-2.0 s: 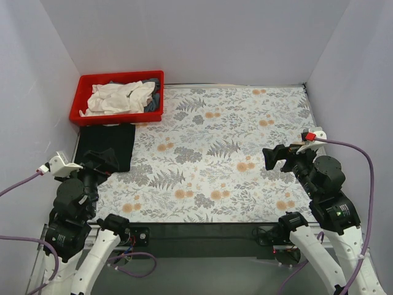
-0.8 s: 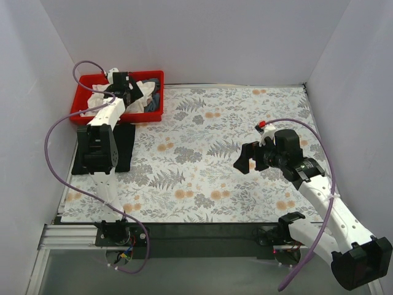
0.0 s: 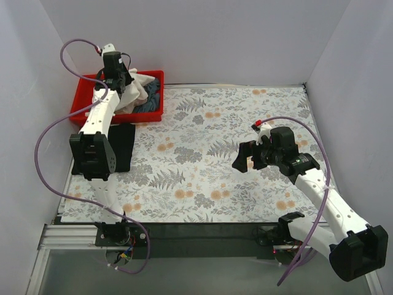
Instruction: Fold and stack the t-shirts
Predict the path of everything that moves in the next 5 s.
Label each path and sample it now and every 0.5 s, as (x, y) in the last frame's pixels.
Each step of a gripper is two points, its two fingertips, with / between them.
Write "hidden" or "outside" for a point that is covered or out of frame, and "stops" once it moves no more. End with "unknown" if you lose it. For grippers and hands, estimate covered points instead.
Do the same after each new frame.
white t-shirt: (123, 93) (216, 91) (243, 173) (243, 173) (243, 173) (243, 173) (238, 170) (233, 168) (232, 167) (233, 157) (248, 130)
robot's left gripper: (127, 78)/(129, 77) (210, 66)/(213, 66) (187, 150)/(203, 149) (223, 165)/(238, 174) (237, 182)/(248, 195) (238, 185)/(239, 187) (214, 173)/(216, 174) (201, 153)/(203, 154) (198, 144)/(200, 145) (186, 118)/(189, 118) (187, 103)/(189, 104)
robot's right gripper: (233, 164)/(250, 159) (243, 151)/(264, 144) (254, 153)/(277, 149) (257, 170)/(278, 173) (265, 172)/(282, 180) (263, 176)/(279, 184) (270, 175)/(270, 175) (264, 171)/(273, 175) (256, 177)/(264, 182) (270, 135)/(271, 136) (300, 71)/(301, 71)

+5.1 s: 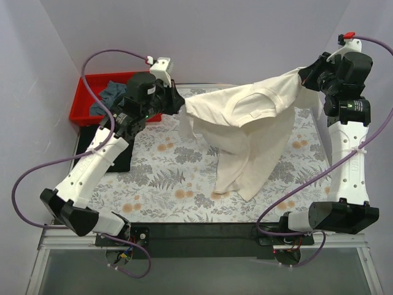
white t-shirt: (250, 126) (230, 118) (220, 120) (241, 151) (241, 151) (241, 151) (241, 151) (241, 151) (240, 150) (238, 149) (236, 148)
robot's left gripper: (183, 99)/(185, 100) (151, 32)/(154, 32) (220, 89)/(222, 91) (251, 151)/(266, 155) (167, 139)/(182, 130) (157, 145)/(169, 140) (161, 137)/(170, 138) (157, 139)/(167, 141) (159, 141)/(167, 144) (162, 140)/(169, 142) (159, 138)/(161, 139)
robot's right gripper: (300, 70)/(301, 71) (258, 73)/(258, 73) (275, 78)/(283, 81) (291, 106)/(307, 112) (266, 159)/(278, 165) (264, 163)/(275, 169) (264, 163)/(275, 169) (264, 164)/(275, 170) (264, 164)/(274, 171) (264, 165)/(274, 171) (263, 160)/(272, 166)

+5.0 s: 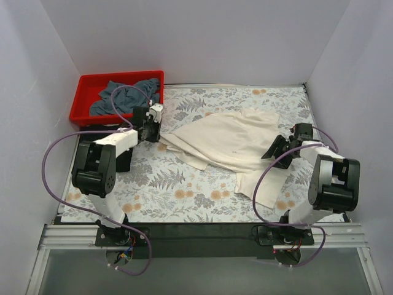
white t-shirt: (236, 148) (231, 141) (225, 133) (223, 132) (223, 132) (221, 128) (211, 102) (215, 87) (223, 122) (228, 138) (230, 144)
robot's left gripper: (158, 137)/(160, 138) (149, 125)/(151, 125) (150, 131)/(153, 131) (150, 131)/(152, 131) (149, 133)/(151, 133) (148, 128)/(151, 128) (137, 61)/(139, 60) (89, 39)/(93, 38) (79, 41)/(83, 42) (144, 85)/(147, 85) (154, 94)/(157, 94)
robot's right gripper: (263, 158)/(271, 165) (269, 133)/(279, 139) (267, 161)/(276, 165) (252, 169)/(262, 172) (252, 172)/(258, 173) (258, 170)/(258, 170) (301, 79)/(302, 80) (368, 36)/(369, 36) outside (316, 72)/(317, 71) (296, 86)/(297, 85)

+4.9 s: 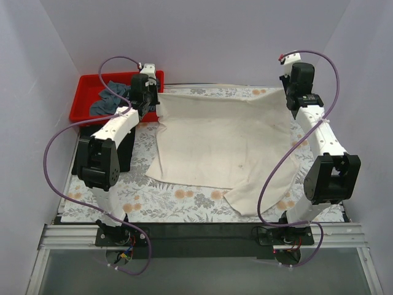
white t-shirt: (230, 144) (230, 143) (225, 116) (238, 120) (252, 125) (260, 131) (261, 139) (263, 148) (247, 155) (238, 154) (237, 153)
robot's left gripper: (154, 96)/(156, 96) (154, 93)/(157, 94) (137, 49)/(140, 50) (116, 51)/(120, 54) (144, 54)/(147, 56) (158, 55)/(160, 56) (132, 50)/(135, 53) (133, 52)/(136, 55) (167, 97)/(169, 98) (166, 107)/(167, 107) (167, 103)/(169, 103)
robot's right gripper: (296, 86)/(297, 86) (295, 85)/(296, 85) (342, 51)/(343, 51) outside outside (390, 20)/(392, 20) outside outside (325, 71)/(326, 70) (301, 93)/(302, 93) (299, 93)/(300, 93)

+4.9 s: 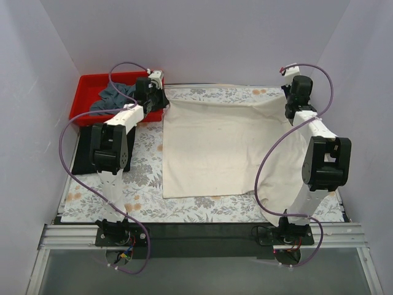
white t-shirt: (237, 152) (238, 155) (239, 160) (240, 162) (240, 164) (240, 165) (233, 167) (228, 168) stops
robot's left gripper: (167, 102)/(169, 102) (166, 106)/(168, 105) (166, 112)/(168, 112) (166, 138)/(168, 138) (161, 143)/(178, 139) (173, 171)/(179, 171) (162, 174)/(166, 173) (150, 162)/(164, 157) (150, 144)/(162, 136) (150, 150)/(160, 141) (151, 151)/(160, 140)
robot's right gripper: (299, 93)/(299, 93) (304, 97)/(304, 96) (304, 121)/(305, 121) (300, 148)/(302, 150) (285, 149)/(296, 154) (279, 158)/(290, 163) (279, 156)/(290, 161) (287, 130)/(296, 134) (283, 134)/(290, 138) stops

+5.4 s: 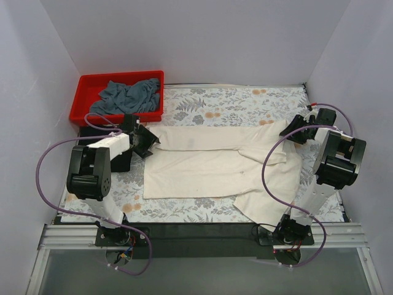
robot's left gripper: (152, 153)/(159, 143) (152, 149)/(156, 143) (150, 146)/(153, 142) (150, 144)/(151, 143) (149, 141)/(151, 140) (150, 133)/(151, 131) (154, 144)/(156, 143) (155, 141)/(156, 140) (154, 139)/(156, 137) (154, 139)/(156, 137) (152, 144)/(157, 141)
robot's right gripper: (281, 134)/(287, 137) (281, 134)/(287, 137) (280, 134)/(286, 138) (280, 137)/(286, 141) (284, 129)/(285, 130) (288, 118)/(289, 118) (285, 124)/(289, 127) (276, 145)/(281, 149) (279, 150)/(279, 151) (288, 145)/(288, 145) (285, 149)/(290, 152)

